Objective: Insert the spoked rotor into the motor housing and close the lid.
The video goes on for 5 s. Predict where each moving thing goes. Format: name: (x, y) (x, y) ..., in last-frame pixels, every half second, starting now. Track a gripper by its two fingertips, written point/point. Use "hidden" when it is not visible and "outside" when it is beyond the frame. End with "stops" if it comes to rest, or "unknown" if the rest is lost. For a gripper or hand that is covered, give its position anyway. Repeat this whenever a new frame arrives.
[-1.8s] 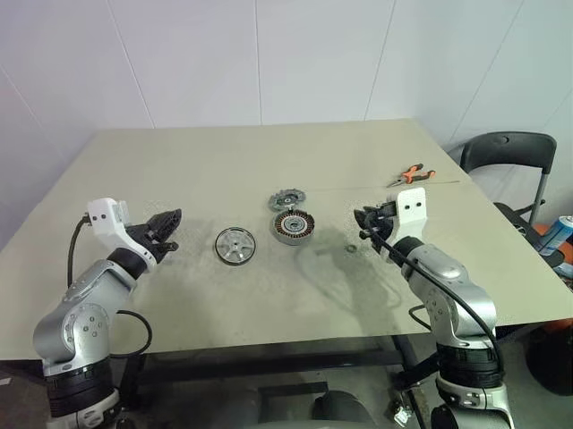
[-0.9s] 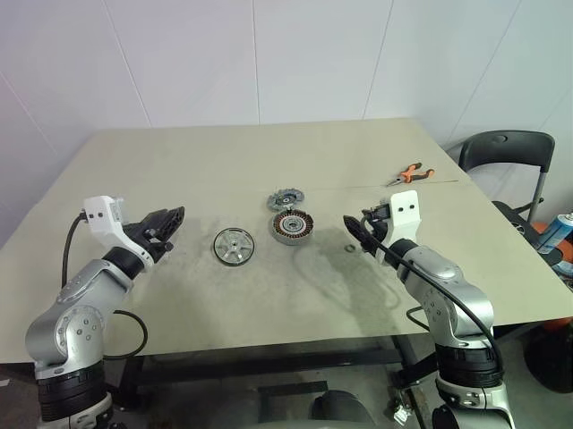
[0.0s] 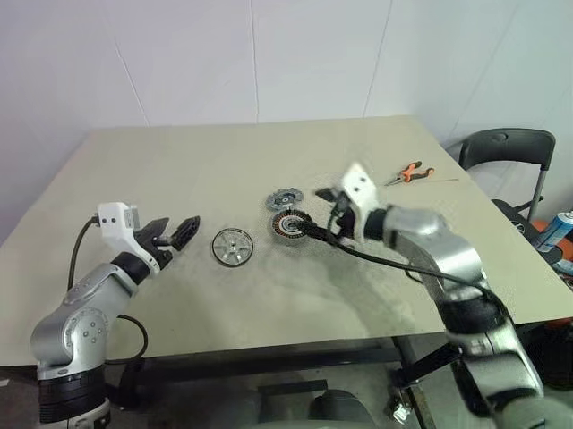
motor housing with copper coils: (291, 227) (292, 227) (291, 227) (290, 227) (291, 226) (293, 225) (295, 226) (302, 252) (307, 260) (311, 263) (315, 265)
gray motor lid: (285, 199) (285, 199) (284, 199) (283, 199) (285, 193) (286, 184) (289, 201) (295, 224) (299, 230) (302, 231) (305, 232)
left gripper: (168, 218)/(199, 216) (167, 228)/(198, 224) (163, 234)/(194, 228) (158, 240)/(191, 232) (158, 238)/(191, 231) (158, 237)/(192, 229) (164, 237)/(196, 229) (171, 233)/(203, 226) (175, 231)/(205, 225) stops
right gripper: (296, 224)/(315, 192) (295, 250)/(292, 213) (294, 251)/(294, 215) (294, 252)/(295, 217) (294, 248)/(296, 215) (294, 243)/(296, 213) (300, 245)/(303, 213) (309, 270)/(311, 236) (317, 266)/(321, 236) (326, 254)/(331, 230) (334, 241)/(342, 224)

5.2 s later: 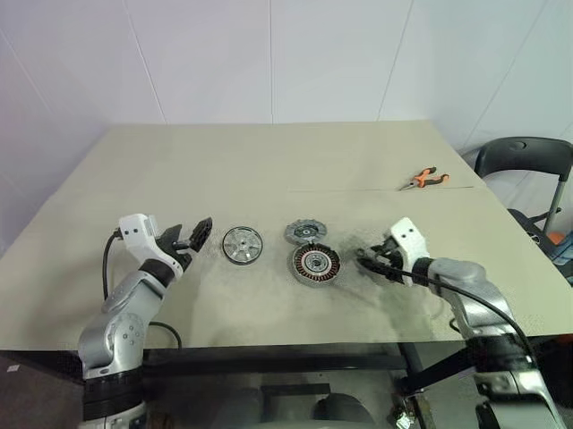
motor housing with copper coils: (316, 265) (317, 265) (304, 263) (302, 263) (303, 263) (307, 264) stops
gray motor lid: (306, 231) (306, 231) (294, 231) (292, 231) (293, 231) (297, 232) (299, 232) stops
silver spoked rotor: (242, 245) (243, 245) (231, 247) (229, 248) (229, 248) (234, 247) stops
small metal ring: (360, 252) (360, 252) (346, 248) hidden hidden hidden hidden hidden hidden hidden hidden
left gripper: (182, 224)/(210, 218) (195, 222)/(223, 217) (198, 223)/(226, 218) (209, 232)/(234, 234) (228, 255)/(251, 265) (220, 256)/(243, 265) (221, 255)/(243, 264) (225, 253)/(246, 264) (228, 259)/(249, 272) (233, 269)/(252, 288) (235, 276)/(252, 298)
right gripper: (356, 259)/(370, 248) (360, 257)/(373, 248) (345, 256)/(359, 247) (327, 252)/(339, 245) (326, 250)/(338, 244) (336, 248)/(344, 244) (334, 245)/(340, 241) (317, 238)/(323, 233) (305, 243)/(311, 238) (304, 257)/(309, 251) (302, 265)/(307, 260)

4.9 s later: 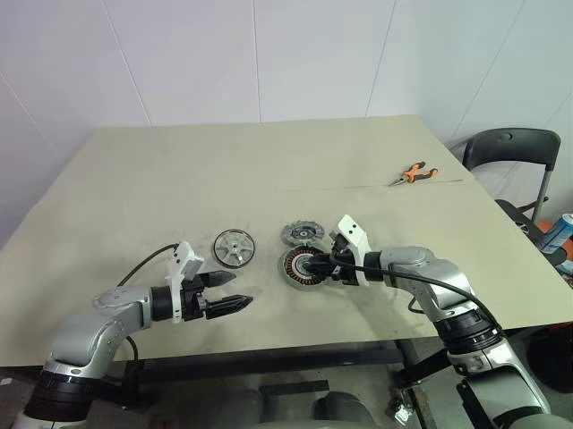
right gripper: (303, 265)/(307, 260) (300, 265)/(305, 259) (298, 264)/(304, 258) (298, 268)/(306, 254) (303, 255)/(311, 246) (302, 260)/(307, 255) (302, 268)/(306, 263) (305, 263)/(310, 259) (314, 259)/(318, 254) (312, 255)/(317, 251) (305, 250)/(310, 246)

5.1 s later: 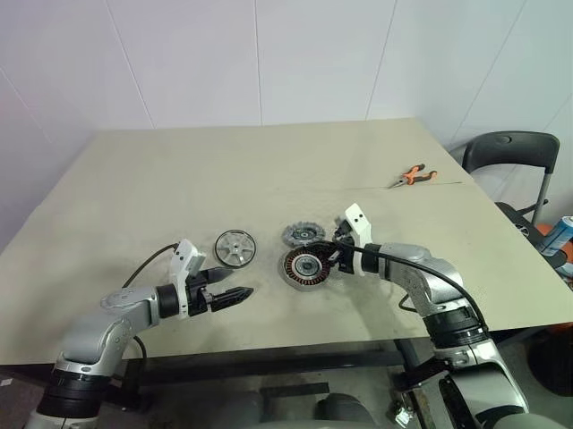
silver spoked rotor: (235, 249) (227, 250) (227, 250) (228, 250) (230, 247) (233, 245) (237, 243) (241, 240) (237, 237) (261, 235) (292, 246)
left gripper: (234, 271)/(253, 289) (206, 245)/(232, 256) (196, 264)/(218, 268) (213, 267)/(220, 265) (219, 253)/(224, 248) (228, 251)/(233, 245) (236, 249)/(240, 244) (244, 248)/(247, 242) (242, 245)/(244, 240) (263, 244)/(267, 239) (294, 256)/(298, 251)
right gripper: (304, 248)/(309, 245) (329, 238)/(334, 235) (328, 244)/(332, 240) (329, 247)/(333, 243) (329, 256)/(333, 252) (329, 257)/(333, 254) (329, 258)/(334, 255) (329, 259)/(334, 256) (328, 260)/(332, 256) (339, 240)/(344, 237) (344, 242)/(349, 238)

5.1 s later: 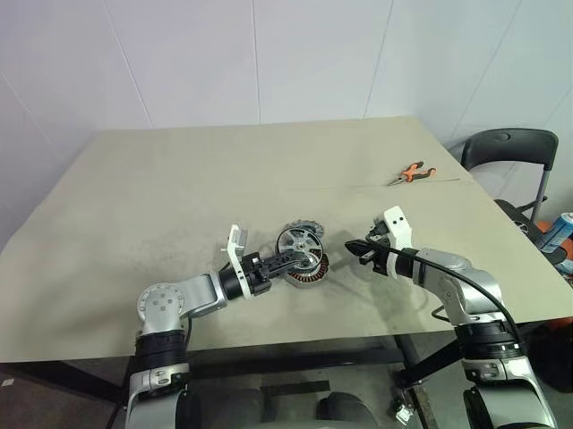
silver spoked rotor: (299, 250) (302, 256) (304, 257) (307, 256) (308, 253) (304, 263) stops
left gripper: (302, 260)/(305, 255) (304, 264)/(307, 259) (306, 266)/(310, 262) (309, 264)/(314, 255) (285, 250)/(288, 241) (242, 219)/(248, 215) (235, 215)/(243, 222) (238, 227)/(250, 247) stops
right gripper: (345, 245)/(349, 241) (348, 248)/(353, 245) (350, 251)/(355, 248) (348, 254)/(353, 250) (346, 256)/(350, 252) (332, 240)/(336, 236) (311, 234)/(315, 228) (297, 241)/(300, 234) (296, 247)/(301, 242) (294, 260)/(298, 256) (314, 256)/(311, 242)

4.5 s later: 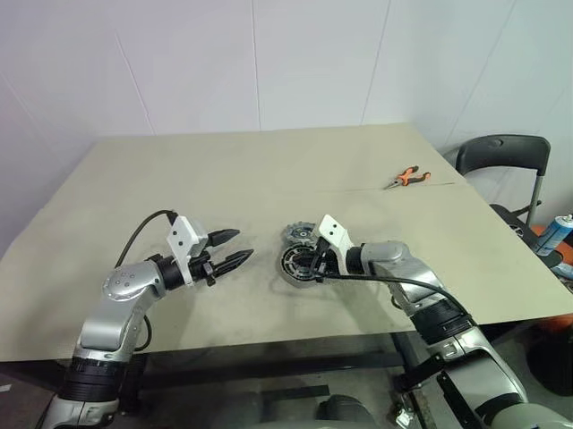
motor housing with copper coils: (303, 266) (302, 266) (302, 265) (301, 265) (299, 265) (293, 261) (291, 259) (290, 259) (289, 259) (290, 259) (295, 261)
gray motor lid: (303, 235) (302, 234) (301, 233) (300, 233) (302, 233) (308, 235) (311, 234) (311, 234) (311, 233) (311, 233) (315, 237)
silver spoked rotor: (303, 263) (302, 262) (302, 262) (301, 262) (299, 261) (293, 257) (291, 256) (290, 255) (289, 255) (290, 256) (295, 258)
left gripper: (240, 231)/(253, 250) (238, 229)/(252, 247) (236, 229)/(251, 247) (233, 236)/(247, 253) (232, 235)/(247, 252) (231, 238)/(246, 255) (232, 238)/(248, 255) (234, 236)/(249, 253) (233, 238)/(248, 255) stops
right gripper: (294, 260)/(298, 256) (314, 256)/(311, 242) (331, 252)/(323, 234) (335, 255)/(328, 247) (323, 264)/(315, 255) (319, 263)/(313, 254) (314, 266)/(307, 249) (309, 269)/(301, 248) (311, 263)/(304, 254) (310, 262)/(303, 254) (314, 265)/(307, 251)

